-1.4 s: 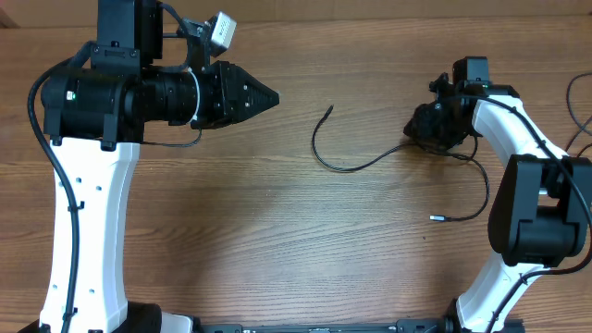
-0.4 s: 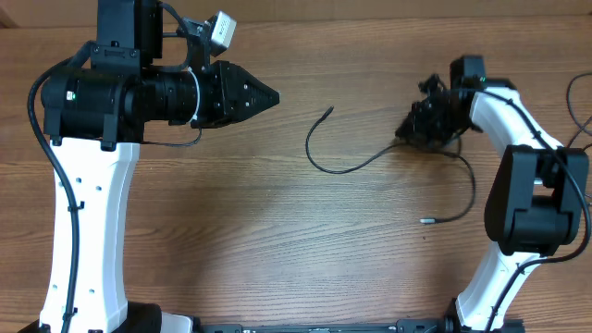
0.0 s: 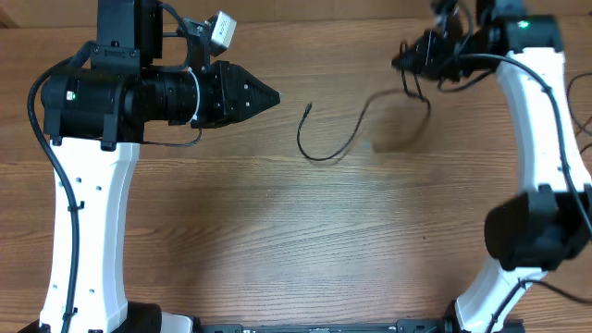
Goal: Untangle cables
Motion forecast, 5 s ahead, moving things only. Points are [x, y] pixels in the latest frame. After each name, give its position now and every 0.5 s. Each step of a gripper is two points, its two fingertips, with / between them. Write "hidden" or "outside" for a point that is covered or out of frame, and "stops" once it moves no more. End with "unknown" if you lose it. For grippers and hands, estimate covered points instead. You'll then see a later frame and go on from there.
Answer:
black USB cable: [375, 117] [366, 127] [357, 138] [344, 145] [310, 139] [280, 136] [268, 139] [260, 139] [259, 130] [258, 118] [260, 108]
robot's left gripper: [271, 101]/[278, 98] [284, 121]/[296, 121] [271, 116]/[284, 117] [264, 89]/[287, 93] [265, 85]/[287, 89] [261, 63]/[284, 65] [261, 70]/[284, 70] [233, 84]/[258, 83] [225, 84]/[248, 83] [229, 80]/[252, 80] [221, 58]/[247, 59]
robot's right gripper: [395, 55]/[395, 55] [376, 5]/[376, 5] [332, 43]/[332, 43] [317, 95]/[317, 95] [296, 88]/[296, 88] [261, 85]/[261, 85] [266, 58]/[266, 58] [342, 17]/[342, 17] [414, 60]/[385, 45] [394, 38]/[363, 19] outside

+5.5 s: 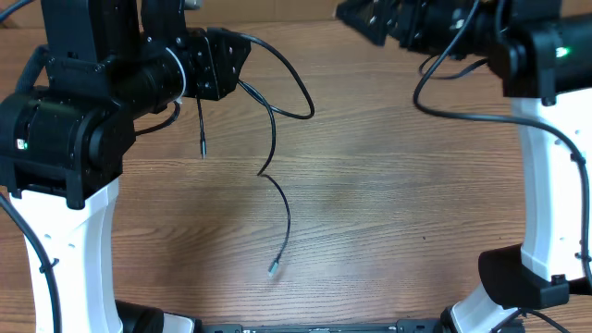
black USB cable: [258, 121] [218, 93] [230, 96] [241, 100] [251, 95] [232, 75] [206, 100] [211, 125] [216, 131] [249, 120] [301, 97]
robot's left gripper: [221, 42]/[247, 43] [157, 42]/[187, 38] [155, 33]/[185, 23] [193, 29]/[222, 18] [189, 19]/[221, 8] [167, 23]/[201, 13] [137, 28]/[172, 16] [185, 58]/[220, 58] [185, 70]/[218, 74] [235, 54]/[263, 60] [257, 22]/[286, 28]
robot's right gripper: [336, 22]/[374, 29] [322, 51]/[376, 44] [279, 59]/[331, 45] [257, 50]/[310, 35] [261, 36]/[313, 26] [337, 6]/[391, 11] [361, 6]/[413, 13] [331, 58]/[373, 42] [323, 108]/[335, 65] [308, 107]/[312, 57] [303, 103]/[299, 48]

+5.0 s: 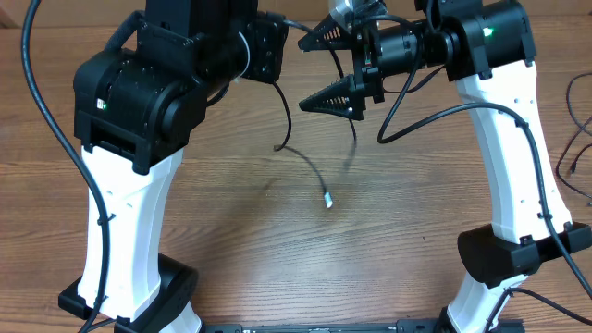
black USB cable: [301, 97] [287, 89] [282, 85] [281, 84] [286, 80] [275, 88] [273, 90] [281, 83] [311, 64] [340, 44] [411, 54]
robot's left gripper: [257, 22]/[286, 28] outside outside outside outside outside outside outside [197, 47]/[269, 63] [190, 47]/[262, 61] [199, 16]/[273, 29]
robot's right gripper: [303, 103]/[299, 48] [295, 79]/[294, 25] [288, 72]/[290, 27] [265, 87]/[264, 42] [294, 68]/[294, 30] [267, 94]/[257, 51] [257, 72]/[257, 72] [275, 54]/[275, 54] [276, 52]/[276, 52] outside outside

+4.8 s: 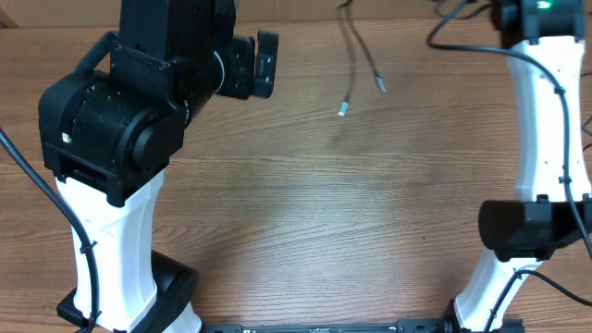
black USB cable: [358, 32] [490, 87] [578, 131] [589, 144] [586, 130] [583, 116] [583, 113] hidden hidden [583, 113] [583, 113]
robot's left gripper: [195, 30]/[268, 43] [230, 5]/[297, 10] [296, 28]/[352, 20] [332, 63]/[383, 58] [343, 68]/[393, 65] [327, 56]/[373, 57] [237, 59]/[279, 56] [155, 123]/[208, 125] [149, 198]/[195, 192] [150, 222]/[196, 214] [145, 223]/[202, 213]
robot's right gripper: outside outside outside outside outside outside [438, 11]/[490, 5] [394, 72]/[454, 55] [436, 118]/[505, 103] [446, 162]/[513, 152] [414, 143]/[475, 138]

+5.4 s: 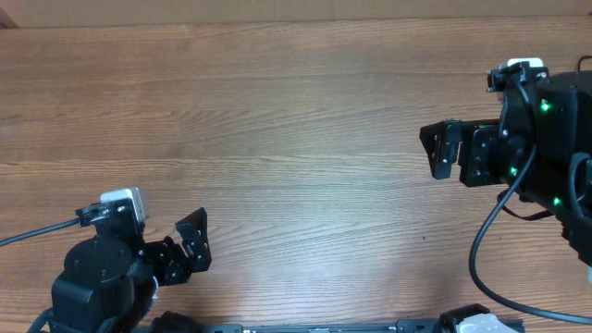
robot's left gripper: [145, 222]/[202, 212] [155, 220]/[204, 200] [141, 172]/[183, 150] [59, 178]/[82, 155] [59, 199]/[71, 190] [50, 214]/[65, 203] [82, 209]/[104, 189] [98, 209]/[138, 182] [127, 200]/[178, 188] [139, 198]/[192, 194] [140, 197]/[192, 194]

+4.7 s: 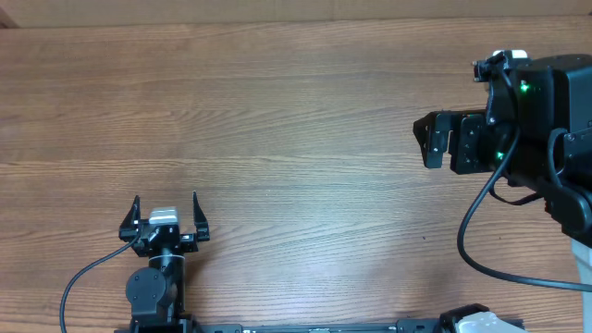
robot's right gripper: [418, 129]/[481, 125] [418, 129]/[481, 125] [418, 129]/[481, 125] [428, 82]/[497, 76] [408, 75]/[472, 61] [421, 140]/[480, 131] [447, 163]/[507, 160] [439, 178]/[496, 173] [433, 181]/[484, 178] [428, 186]/[477, 184] [428, 187]/[478, 183]

